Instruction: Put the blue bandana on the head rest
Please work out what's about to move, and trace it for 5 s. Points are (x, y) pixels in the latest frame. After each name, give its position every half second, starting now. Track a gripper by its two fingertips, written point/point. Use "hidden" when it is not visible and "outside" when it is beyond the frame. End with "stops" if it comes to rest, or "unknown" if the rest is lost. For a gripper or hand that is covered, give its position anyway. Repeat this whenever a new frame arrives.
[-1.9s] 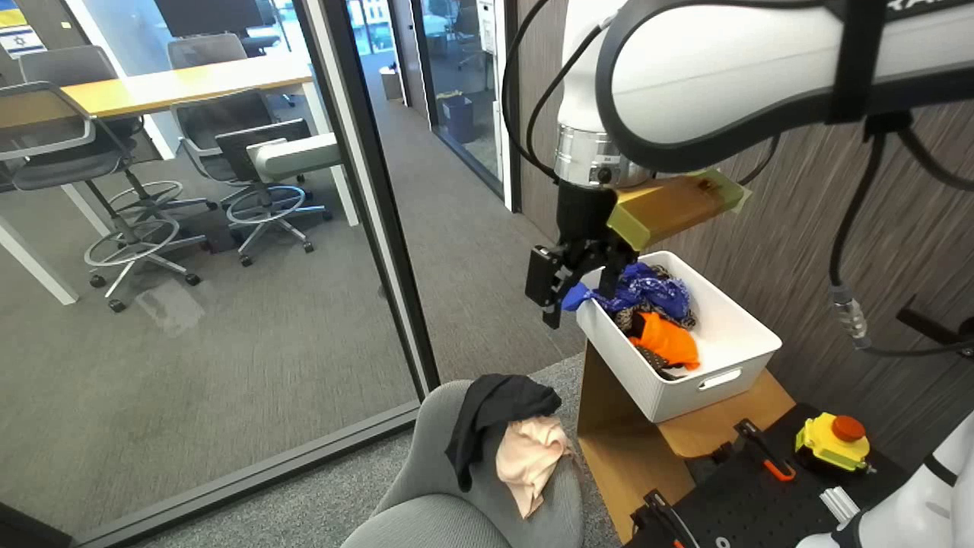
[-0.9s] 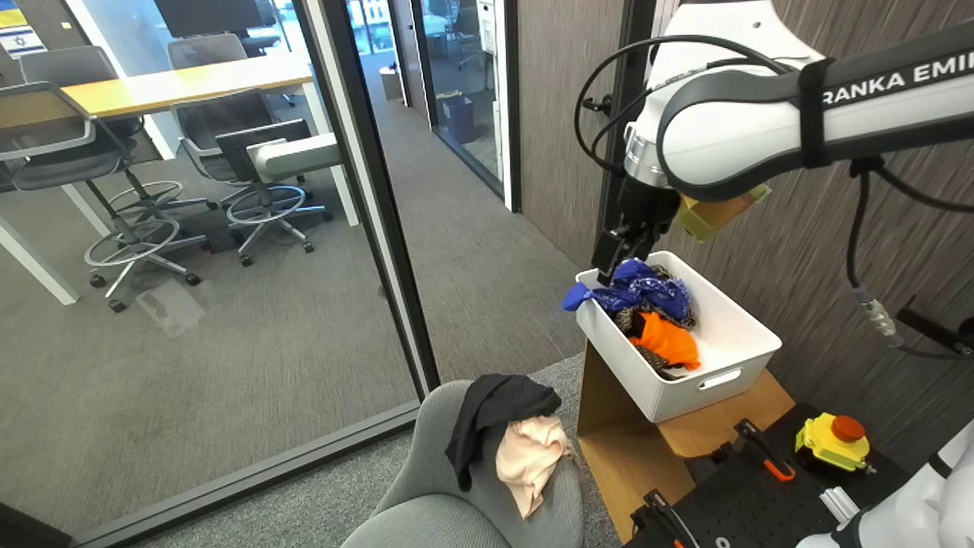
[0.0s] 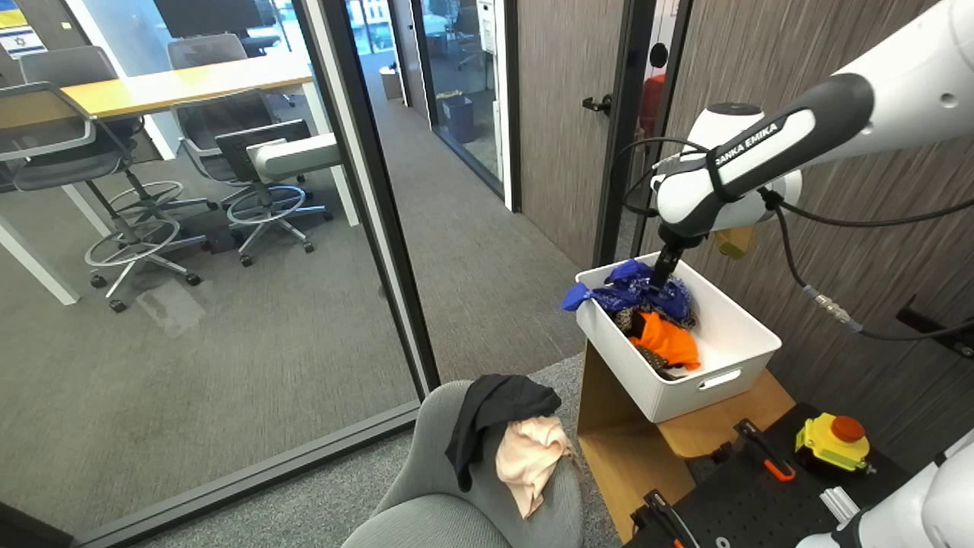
gripper: (667, 267)/(654, 293) (674, 278)/(666, 303) (676, 283)/(669, 306) (677, 277)/(670, 300) (675, 279)/(670, 297) (673, 282)/(672, 287) (670, 297)/(669, 300) (671, 292)/(670, 295) (678, 284)/(677, 287) (669, 265)/(667, 267) (663, 240)/(661, 241)

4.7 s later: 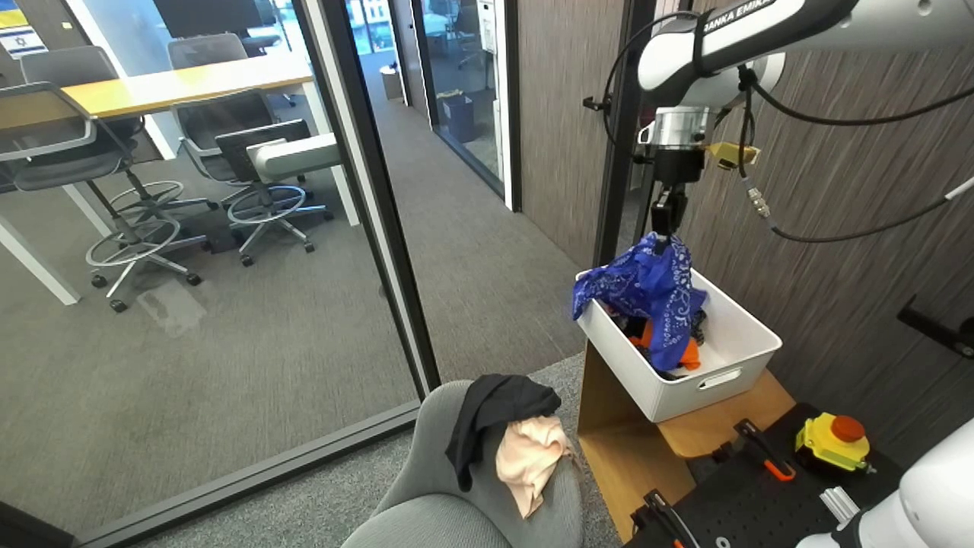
blue bandana: (648, 294) (649, 295) (644, 286) (657, 306) (673, 349) (668, 405) (644, 443) (610, 467) (580, 487) (567, 485) (555, 484)
gripper: (664, 252)/(662, 254) (666, 230)/(663, 231) (677, 199)/(674, 198) (691, 201)/(689, 201) (701, 260)/(698, 260) (690, 331)/(687, 332) (642, 392)/(639, 395) (587, 436)/(583, 440) (537, 461)/(533, 465) (510, 467)/(505, 470) (491, 463)/(486, 466)

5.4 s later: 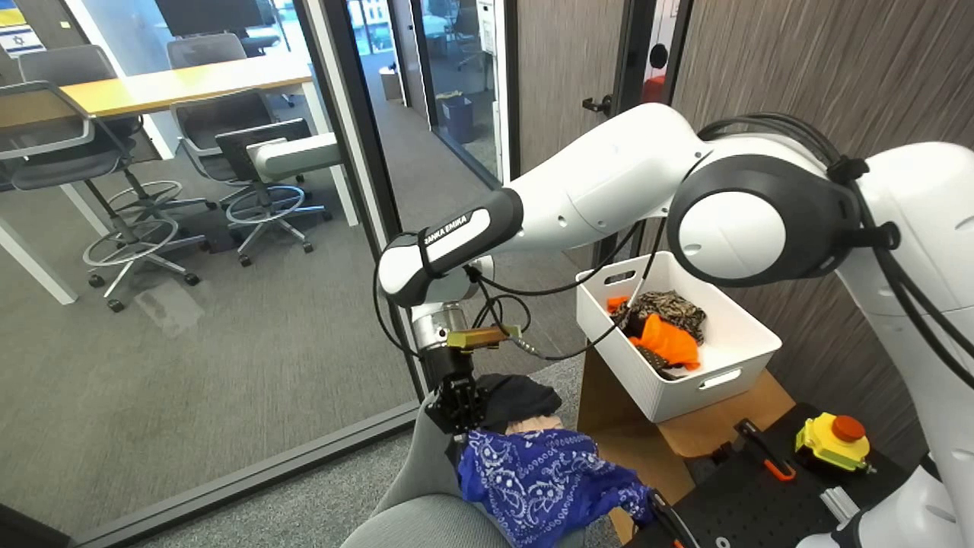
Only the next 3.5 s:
gripper: (476, 453)/(471, 456) (466, 446)/(462, 449) (475, 439)/(464, 450) (498, 406)/(472, 437) (551, 368)/(517, 402) (637, 307)/(593, 337) (780, 237)/(718, 256) (889, 214)/(831, 218)

